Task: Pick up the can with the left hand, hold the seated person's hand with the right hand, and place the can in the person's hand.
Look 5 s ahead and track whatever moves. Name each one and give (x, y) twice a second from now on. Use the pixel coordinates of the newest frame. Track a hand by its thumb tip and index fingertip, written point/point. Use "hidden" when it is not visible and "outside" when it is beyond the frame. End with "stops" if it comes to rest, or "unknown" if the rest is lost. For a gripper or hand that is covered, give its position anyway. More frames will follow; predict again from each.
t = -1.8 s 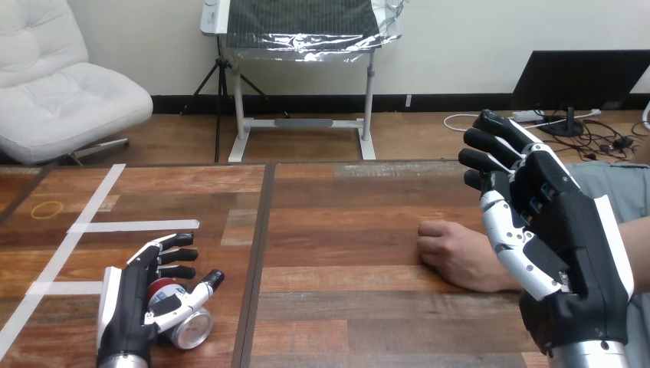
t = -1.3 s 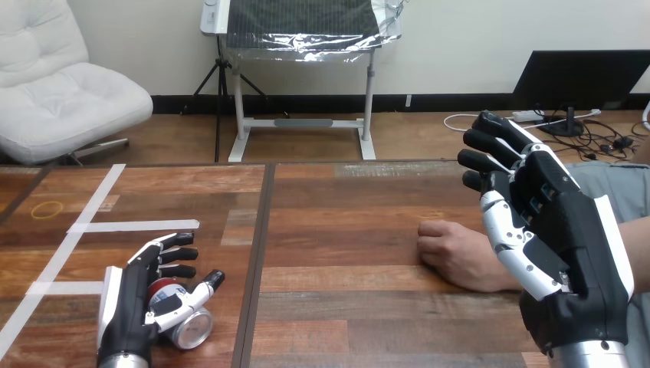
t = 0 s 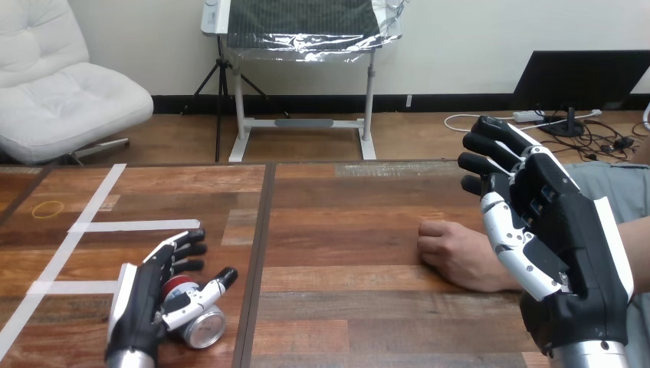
silver and red drink can: (193, 311) (192, 312) (191, 312) (191, 312) (191, 312) (192, 313) (195, 315) (198, 317) (199, 322) (193, 326) (187, 329)
left robot hand: (234, 272)/(202, 234) (239, 271)/(193, 223) (244, 269)/(184, 212) (244, 269)/(184, 213) (244, 270)/(185, 214) (244, 272)/(188, 215) (244, 280)/(192, 218) (245, 288)/(195, 221) (246, 298)/(197, 227) (240, 310)/(188, 236) (233, 321)/(177, 244)

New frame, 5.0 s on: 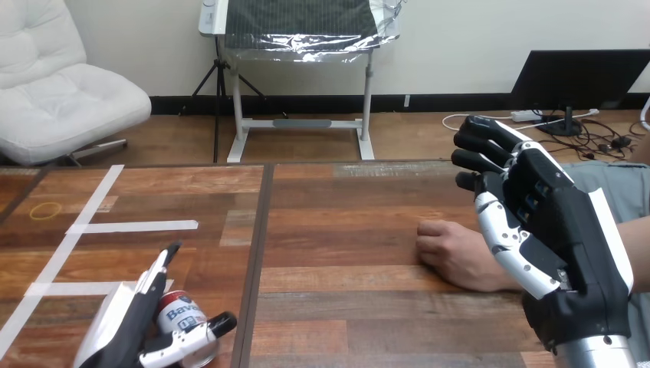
silver and red drink can: (187, 329) (181, 331) (177, 333) (175, 333) (175, 330) (171, 327) stops
left robot hand: (234, 320)/(178, 244) (230, 324)/(172, 249) (227, 328)/(167, 252) (225, 329)/(165, 253) (223, 333)/(167, 259) (217, 336)/(176, 269) (212, 340)/(185, 280) (215, 341)/(190, 290) stops

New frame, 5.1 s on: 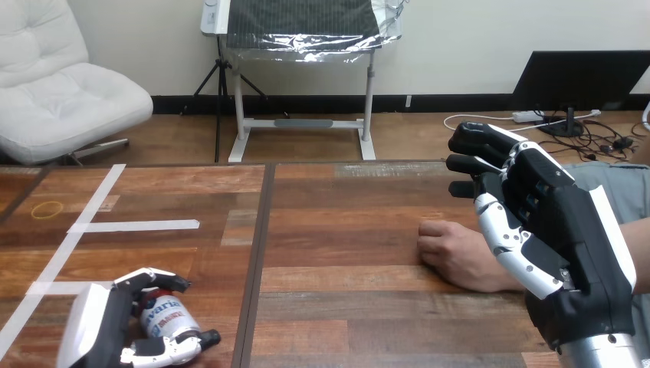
silver and red drink can: (170, 325) (181, 321) (196, 304) (213, 285) (238, 255) (258, 230) (270, 219) (277, 214) (282, 209) (284, 207) (287, 205)
left robot hand: (217, 336)/(189, 286) (229, 330)/(196, 281) (243, 316)/(209, 264) (259, 300)/(225, 244) (285, 279)/(253, 214) (306, 260)/(276, 192) (319, 252)/(291, 184) (326, 248)/(300, 182) (328, 243)/(304, 176) (330, 241)/(306, 174) (333, 240)/(308, 172)
right robot hand: (485, 177)/(455, 130) (485, 176)/(455, 129) (487, 175)/(458, 126) (488, 174)/(460, 124) (489, 173)/(462, 123) (491, 173)/(465, 122) (487, 177)/(467, 123) (475, 193)/(468, 133) (463, 230)/(471, 153) (474, 253)/(478, 164) (485, 275)/(486, 175)

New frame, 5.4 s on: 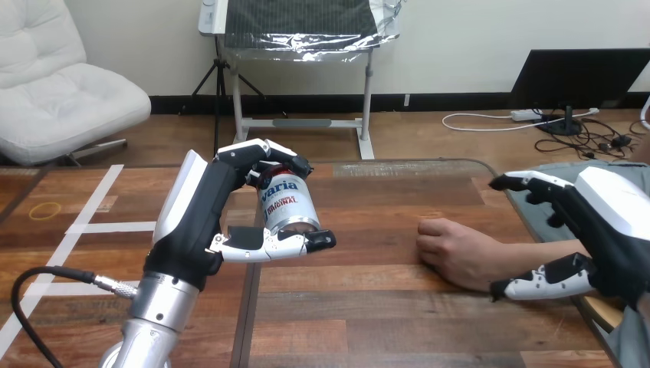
silver and red drink can: (288, 203) (283, 207) (277, 212) (271, 216) (269, 219) (268, 222) (265, 224) (263, 227) (263, 229) (263, 232) (261, 236)
left robot hand: (334, 239)/(310, 170) (329, 244)/(305, 174) (323, 248)/(301, 179) (316, 250)/(295, 181) (315, 254)/(293, 185) (312, 258)/(292, 188) (310, 259)/(289, 189) (307, 260)/(285, 191) (307, 262)/(285, 193) (306, 266)/(285, 197) (305, 269)/(284, 202)
right robot hand: (494, 293)/(492, 184) (502, 301)/(494, 195) (510, 308)/(497, 205) (524, 314)/(505, 212) (534, 321)/(512, 224) (545, 327)/(521, 236) (548, 326)/(526, 240) (548, 323)/(530, 242) (545, 321)/(530, 243) stops

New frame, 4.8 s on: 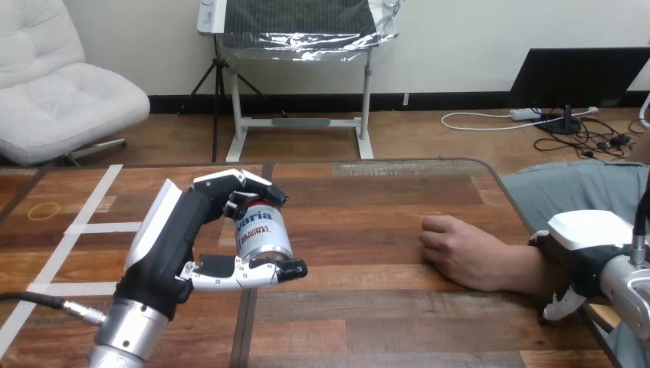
silver and red drink can: (262, 235) (260, 238) (259, 238) (257, 235) (256, 234) (257, 234) (258, 237) (262, 242) (268, 247) (279, 250) (301, 245)
left robot hand: (306, 268)/(284, 200) (304, 270)/(282, 204) (303, 270)/(281, 203) (300, 268)/(279, 201) (300, 265)/(277, 199) (300, 266)/(278, 200) (300, 268)/(279, 202) (304, 273)/(285, 207) (308, 276)/(291, 211) (317, 278)/(303, 213) (336, 273)/(327, 209)
right robot hand: (543, 319)/(529, 244) (541, 315)/(526, 245) (534, 309)/(523, 246) (530, 306)/(524, 248) (527, 308)/(524, 250) (525, 307)/(523, 250) (522, 306)/(520, 251) (519, 305)/(517, 251) (514, 304)/(511, 248) (506, 295)/(503, 237) (491, 283)/(487, 223)
person's hand: (429, 221)/(424, 231) (428, 220)/(422, 230) (427, 220)/(422, 230) (427, 220)/(423, 231) (428, 220)/(424, 233) (422, 223)/(418, 232) (428, 235)/(406, 234) (439, 255)/(385, 258) (446, 268)/(372, 301) (444, 267)/(364, 306) (434, 267)/(353, 311)

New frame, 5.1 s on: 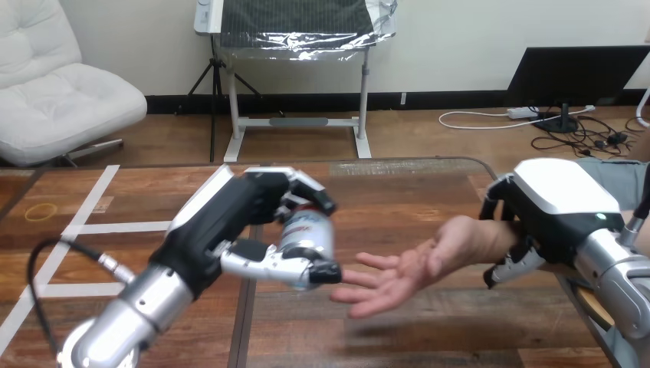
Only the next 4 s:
silver and red drink can: (306, 244) (341, 234) (389, 260) (416, 285) (423, 292) (421, 295) (417, 296) (416, 284) (409, 247)
left robot hand: (340, 272)/(332, 208) (372, 264)/(373, 197) (421, 296)/(431, 223) (450, 327)/(461, 253) (457, 338)/(470, 263) (454, 341)/(468, 265) (450, 343)/(464, 266) (450, 334)/(461, 252) (445, 310)/(452, 222)
right robot hand: (489, 281)/(483, 221) (477, 275)/(471, 212) (474, 268)/(470, 203) (478, 271)/(471, 204) (483, 272)/(477, 205) stops
person's hand: (432, 267)/(350, 312) (425, 260)/(334, 303) (439, 250)/(355, 300) (466, 266)/(399, 315) (492, 263)/(436, 324) (510, 259)/(452, 326) (516, 249)/(450, 319) (515, 241)/(453, 305) (516, 222)/(447, 284)

